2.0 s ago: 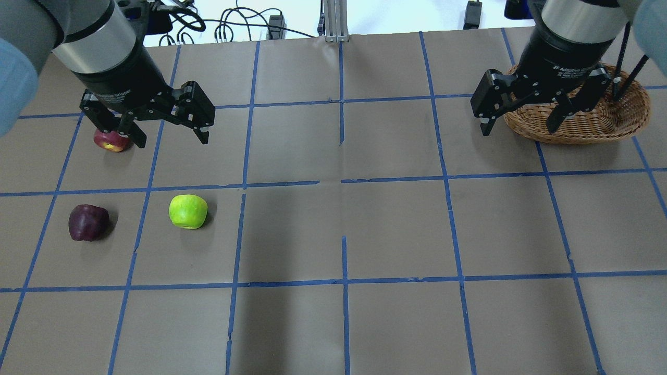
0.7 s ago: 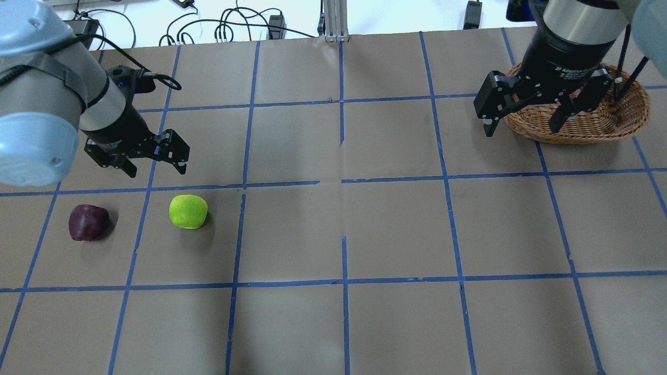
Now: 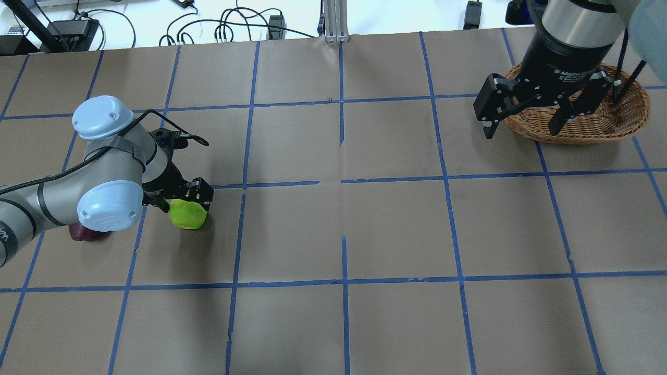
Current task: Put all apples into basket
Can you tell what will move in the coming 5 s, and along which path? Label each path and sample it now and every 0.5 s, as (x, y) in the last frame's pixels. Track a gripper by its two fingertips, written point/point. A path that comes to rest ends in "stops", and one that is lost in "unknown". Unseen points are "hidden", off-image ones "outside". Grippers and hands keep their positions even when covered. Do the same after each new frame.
green apple: (189, 211) (197, 208) (213, 197) (300, 188) (346, 184) (351, 182) (351, 182) (352, 183) (359, 179) (395, 148) (430, 117)
robot's left gripper: (171, 209)/(207, 207) (177, 215)/(211, 214) (201, 200)/(231, 194) (291, 187)/(321, 174) (335, 192)/(364, 179) (313, 167)/(347, 150) (217, 142)/(257, 133) (124, 153)/(167, 159) (64, 188)/(102, 197) (67, 215)/(100, 222) (81, 220)/(112, 226)
robot's right gripper: (489, 134)/(548, 131) (488, 132)/(547, 130) (487, 136)/(545, 134) (485, 141)/(542, 139) (476, 137)/(529, 134) (459, 138)/(507, 136) (406, 156)/(448, 149) (352, 180)/(389, 170) (338, 188)/(373, 180) (337, 189)/(368, 182) (359, 150)/(391, 145)

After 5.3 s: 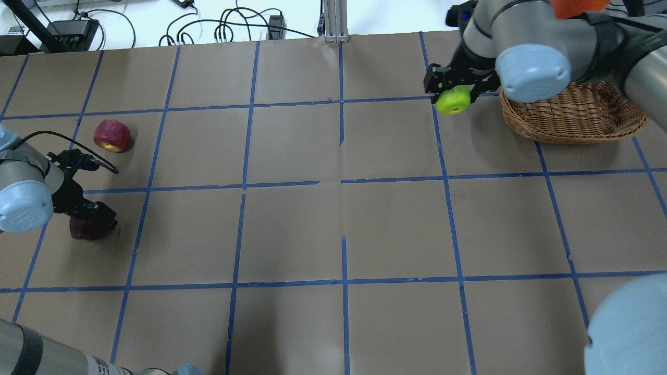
green apple: (452, 98) (572, 88) (618, 91) (616, 103) (617, 112) (620, 109) hidden (620, 109) stops
dark purple apple: (90, 222) (148, 187) (240, 176) (333, 181) (338, 182) (336, 186) (338, 190) (338, 191) (362, 170) (396, 142) (430, 114)
red apple: (113, 135) (113, 135) (113, 135) (113, 135) (113, 135) (113, 135) (113, 135) (113, 135) (136, 136) (167, 138) (198, 139)
robot's left gripper: (87, 219)/(116, 225) (121, 191)/(147, 192) (236, 163)/(265, 157) (322, 185)/(351, 179) (314, 167)/(351, 159) (227, 120)/(266, 115) (124, 109)/(161, 114) (87, 121)/(120, 129) (100, 132)/(129, 139) (111, 134)/(134, 139) (161, 137)/(187, 136)
robot's right gripper: (436, 100)/(470, 100) (567, 82)/(605, 80) (611, 92)/(649, 88) (605, 92)/(649, 88) (572, 80)/(615, 74) (460, 88)/(500, 86) (364, 131)/(404, 129) (329, 173)/(367, 171) (322, 187)/(358, 187) (323, 186)/(356, 185) (382, 127)/(413, 129)

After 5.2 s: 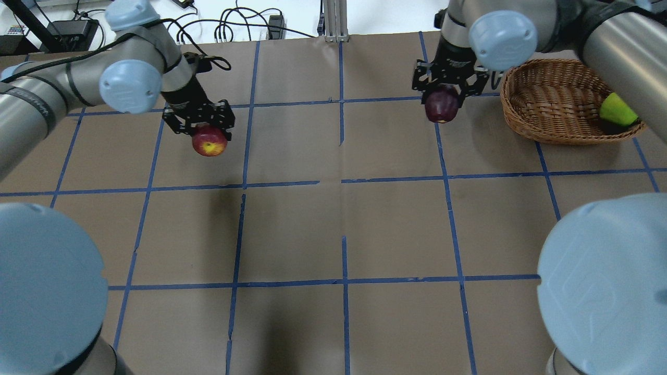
dark purple apple: (442, 104) (547, 86) (570, 90) (578, 94) hidden (578, 98) stops
red apple: (210, 140) (324, 180) (344, 188) (350, 188) (351, 188) (350, 190) (350, 190) (350, 190) (383, 166) (429, 133) (475, 100)
robot's left gripper: (199, 142)/(227, 139) (313, 179)/(342, 174) (328, 188)/(360, 183) (275, 162)/(314, 154) (210, 151)/(257, 144) (169, 144)/(222, 137) (166, 133)/(219, 126) stops
robot's right gripper: (423, 104)/(455, 107) (531, 82)/(566, 84) (570, 84)/(611, 85) (523, 76)/(565, 79) (388, 108)/(428, 114) (333, 159)/(372, 162) (336, 171)/(373, 178) (339, 178)/(374, 188) (338, 180)/(363, 189) (357, 145)/(383, 156) (447, 86)/(476, 94)

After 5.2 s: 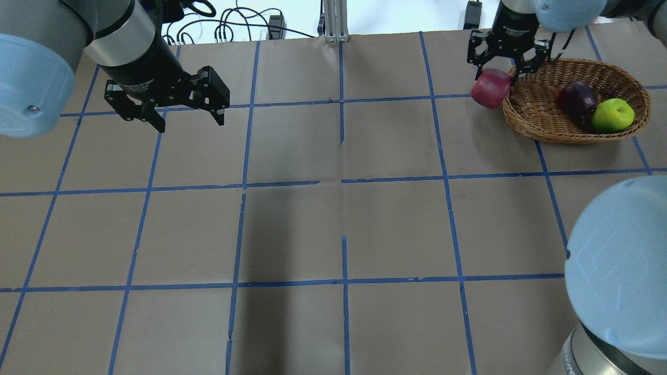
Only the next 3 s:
red apple: (491, 89) (525, 88) (548, 90) (547, 97) stops
robot's right gripper: (479, 78)/(510, 84) (549, 77)/(582, 79) (554, 66)/(601, 70) (550, 69)/(607, 74) (484, 106)/(545, 106) (465, 136)/(524, 136) (467, 137)/(524, 139)

